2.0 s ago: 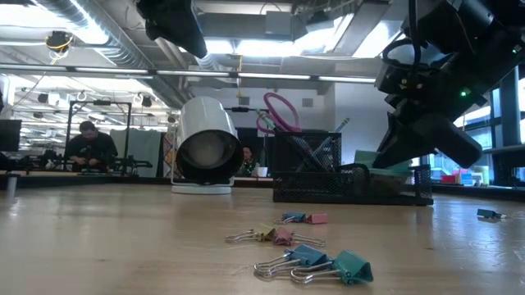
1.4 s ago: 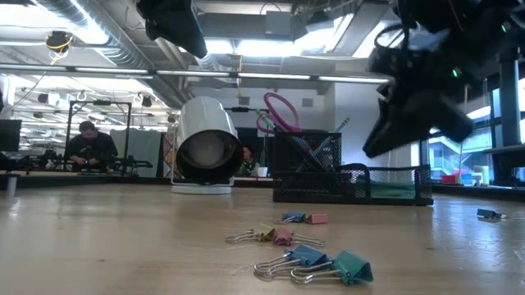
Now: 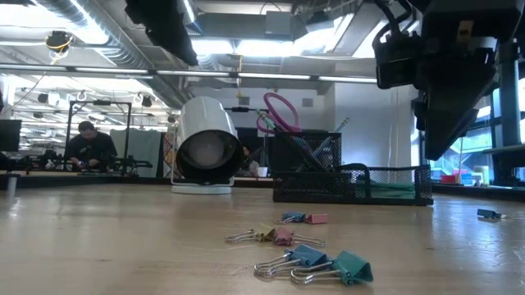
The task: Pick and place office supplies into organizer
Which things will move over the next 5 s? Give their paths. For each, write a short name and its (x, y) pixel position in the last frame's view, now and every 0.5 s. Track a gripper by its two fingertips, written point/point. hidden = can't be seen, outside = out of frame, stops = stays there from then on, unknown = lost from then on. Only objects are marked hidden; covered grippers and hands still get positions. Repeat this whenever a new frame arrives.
robot's left gripper: (194, 64)/(192, 59) (184, 62)/(181, 50) (162, 89)/(159, 79) (159, 96)/(156, 86) (159, 96)/(156, 87) (159, 97)/(156, 86) (159, 96)/(156, 86) (157, 100)/(155, 90) stops
robot's right gripper: (431, 148)/(429, 159) (442, 154)/(435, 162) (447, 156)/(436, 163) (500, 166)/(475, 170) (485, 172)/(466, 174) (500, 174)/(464, 177) (502, 172)/(454, 175) (519, 225)/(465, 213) (512, 234)/(477, 224) (502, 232)/(482, 226) (498, 231)/(487, 228)

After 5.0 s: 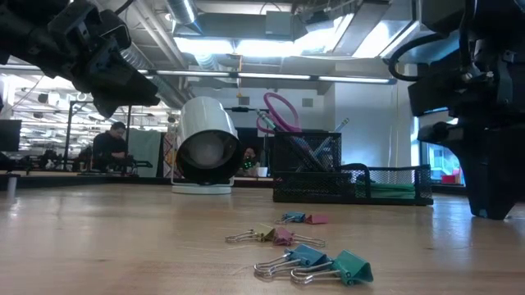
blue binder clip: (490, 214) (415, 160) (327, 136) (312, 153) (312, 164) (313, 182) (313, 190) stops
robot's left gripper: (158, 101)/(157, 93) (157, 105)/(155, 97) (157, 105)/(155, 97) (157, 105)/(155, 97) (156, 107)/(154, 99) (156, 107)/(154, 99) (156, 107)/(154, 99) (154, 108)/(153, 100) (154, 111)/(152, 103) stops
robot's right gripper: (498, 231)/(487, 228) (396, 152)/(392, 151) (320, 133)/(319, 132) (311, 162)/(310, 160) (313, 177)/(312, 174) (315, 177)/(313, 173) (326, 133)/(322, 134) (478, 50)/(452, 70) outside outside outside

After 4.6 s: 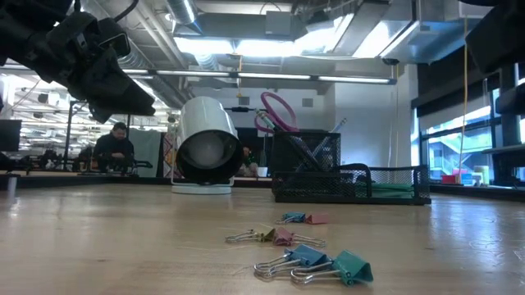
robot's right gripper: outside outside outside outside outside outside outside outside (416, 190)/(411, 188) (320, 142)/(319, 141) (322, 154)/(321, 153)

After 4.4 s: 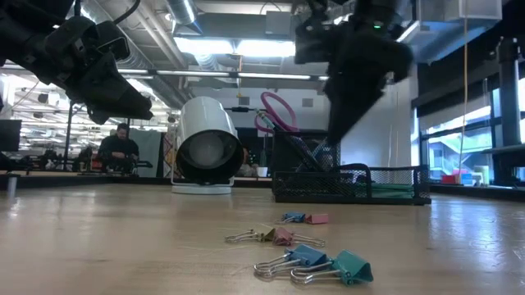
small binder clip: (331, 144) (330, 151) (329, 159) (328, 165) (327, 175) (326, 187) (326, 192) stops
robot's left gripper: (151, 116)/(149, 109) (151, 116)/(149, 109) (151, 116)/(149, 109) (151, 117)/(149, 109) (151, 116)/(150, 109) (151, 116)/(150, 109) (151, 117)/(150, 109) (151, 116)/(149, 110) (149, 115)/(144, 110) (146, 117)/(140, 112) (144, 118)/(138, 113)
robot's right gripper: (330, 146)/(329, 146) (319, 149)/(318, 148) (326, 162)/(326, 160) (326, 162)/(326, 160) (326, 162)/(326, 160) (325, 162)/(325, 159) (320, 133)/(315, 138) (303, 92)/(309, 110) (272, 59)/(284, 79) (295, 140)/(315, 147) (296, 178)/(316, 182)

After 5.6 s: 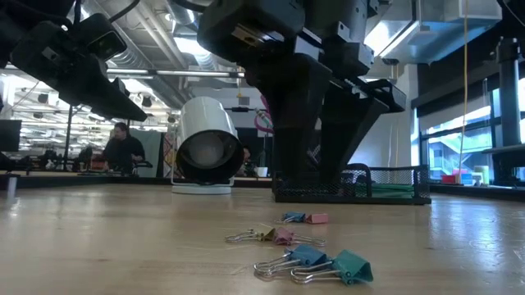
pink binder clip: (317, 219) (317, 219) (317, 219) (320, 218) (324, 218) (323, 218) (331, 196) (343, 159) (309, 153) (302, 156) (302, 165)
robot's left gripper: (145, 118)/(138, 113) (144, 118)/(138, 113) (144, 119)/(137, 115) (142, 123)/(135, 119) (136, 131)/(129, 128) stops
robot's right gripper: (291, 178)/(326, 184) (287, 176)/(328, 185) (307, 220)/(336, 218) (310, 230)/(332, 227) (308, 229)/(321, 227) (312, 228)/(325, 226) (312, 214)/(320, 212) (342, 164)/(347, 162) (309, 155)/(314, 153) (300, 157)/(305, 155) (300, 157)/(305, 156)

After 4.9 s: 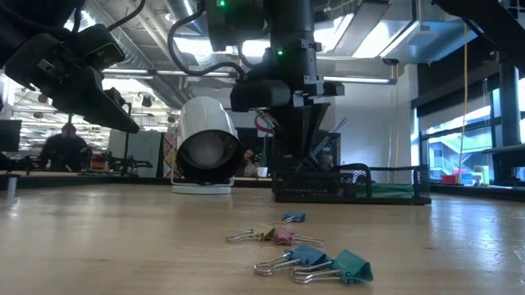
pink binder clip: (302, 159) (300, 190) (300, 190) (300, 190) (300, 190) (300, 190) (300, 190) (300, 190) (300, 190) hidden hidden
robot's right gripper: (300, 157)/(305, 155) (299, 157)/(304, 155) (296, 158)/(305, 155) (297, 147)/(306, 147) (285, 125)/(283, 132) (313, 121)/(278, 125) (312, 164)/(272, 158) (325, 229)/(284, 214) (332, 243)/(295, 232) (321, 243)/(299, 235) (316, 243)/(297, 235)

